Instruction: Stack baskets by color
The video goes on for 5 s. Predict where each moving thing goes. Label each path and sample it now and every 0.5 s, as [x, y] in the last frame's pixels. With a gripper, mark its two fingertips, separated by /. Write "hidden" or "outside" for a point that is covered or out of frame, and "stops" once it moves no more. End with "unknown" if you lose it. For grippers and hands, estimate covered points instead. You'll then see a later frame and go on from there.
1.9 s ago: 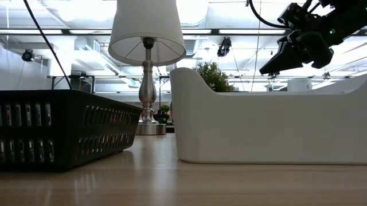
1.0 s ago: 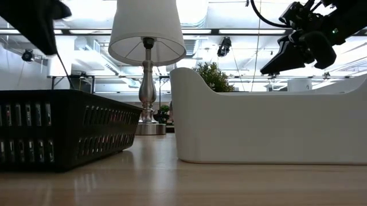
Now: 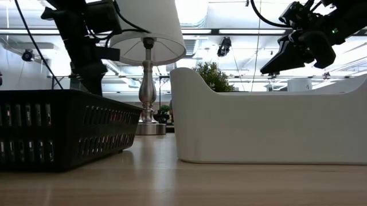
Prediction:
red plastic basket: hidden hidden hidden hidden hidden hidden [104, 77] [116, 66] [135, 48] [155, 30] [162, 25]
robot's left gripper: [98, 97]/[99, 97] [92, 97]/[87, 101] [88, 106]/[83, 111] [90, 112]/[86, 117] [88, 115]/[87, 116] [89, 105]/[88, 106] [84, 81]/[84, 82] [99, 30]/[99, 30] [118, 9]/[118, 9] [121, 1]/[121, 1] outside
robot's right gripper: [262, 70]/[262, 70] [262, 70]/[262, 70] [262, 70]/[262, 70] [262, 70]/[262, 70] [262, 70]/[262, 70] [263, 68]/[263, 68] [260, 54]/[260, 54] [238, 20]/[236, 24] outside outside/[169, 7] outside

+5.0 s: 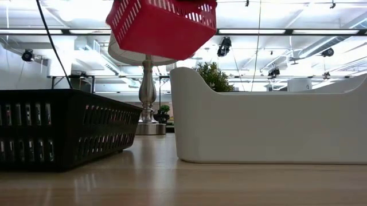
red plastic basket: [162, 25] [167, 25] [199, 37] [231, 49] [263, 61] [267, 77] [266, 85] [267, 95] [268, 102] hidden hidden
robot's left gripper: outside outside/[123, 2] outside outside stops
robot's right gripper: outside [181, 5]/[181, 5] [210, 22]/[210, 22] [234, 34]/[234, 34] [255, 54]/[255, 54] [261, 73]/[261, 73] [261, 79]/[261, 79] [263, 93]/[263, 93] [263, 102]/[263, 102] [263, 101]/[263, 101] [259, 94]/[259, 94]

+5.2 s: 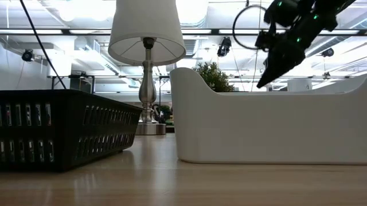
white plastic bin: [273, 119] [273, 119] [273, 119] [273, 119] [273, 119] [273, 119] [273, 119] [273, 119] [273, 119] [270, 118] [257, 78]
robot's left gripper: outside outside outside outside outside/[130, 1] stops
robot's right gripper: [258, 86]/[258, 86] [251, 52]/[251, 52] [242, 38]/[242, 38] [237, 46]/[234, 50] [246, 72]/[241, 76] [240, 90]/[237, 91] [239, 93]/[236, 94] [237, 97]/[234, 99] [235, 106]/[232, 106] [234, 106]/[233, 106] [227, 73]/[227, 73]

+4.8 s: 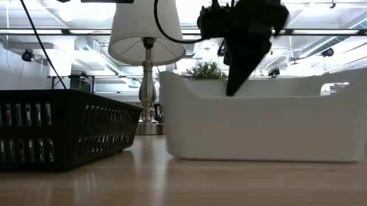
white plastic bin: [265, 117] [245, 21] [304, 19] [332, 27] [339, 41] [346, 55] [348, 57] [350, 60] [352, 62] stops
robot's left gripper: outside/[130, 1] outside/[130, 1] outside/[130, 1] outside/[130, 1] outside/[130, 1] outside outside outside outside outside outside
robot's right gripper: [229, 95]/[229, 95] [244, 32]/[244, 32] [348, 3]/[348, 3] outside outside outside outside outside outside outside outside

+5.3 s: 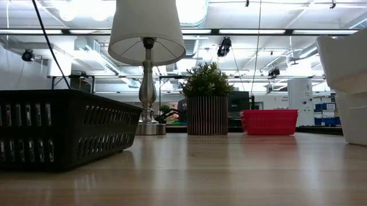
white plastic bin: [353, 63] [357, 62] [360, 34] [359, 62] [358, 74] [357, 97] [358, 102] [358, 103] [355, 104] [348, 105] [348, 105]
white plastic bin: [358, 116] [357, 116] [357, 116] [358, 116] [358, 116] [358, 116] [358, 116] [358, 116] [355, 116] [348, 116] [348, 116]
robot's right gripper: outside outside outside outside outside outside outside outside [347, 92]/[347, 92] [322, 76]/[322, 76] [279, 33]/[279, 33]

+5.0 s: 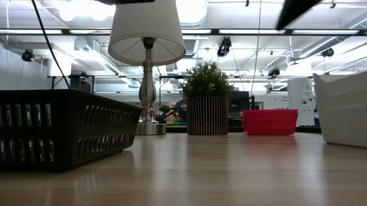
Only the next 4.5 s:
robot's left gripper: outside [140, 26]/[137, 20] [127, 55]/[123, 46] [49, 77]/[53, 71] [46, 88]/[54, 84] [47, 99]/[55, 95] [52, 99]/[60, 95] [49, 105]/[57, 102] [47, 113]/[56, 110] [52, 117]/[56, 116]
robot's right gripper: [279, 33]/[279, 33] [249, 6]/[249, 6] [251, 13]/[251, 13] [254, 21]/[254, 21] [261, 21]/[261, 21] stops

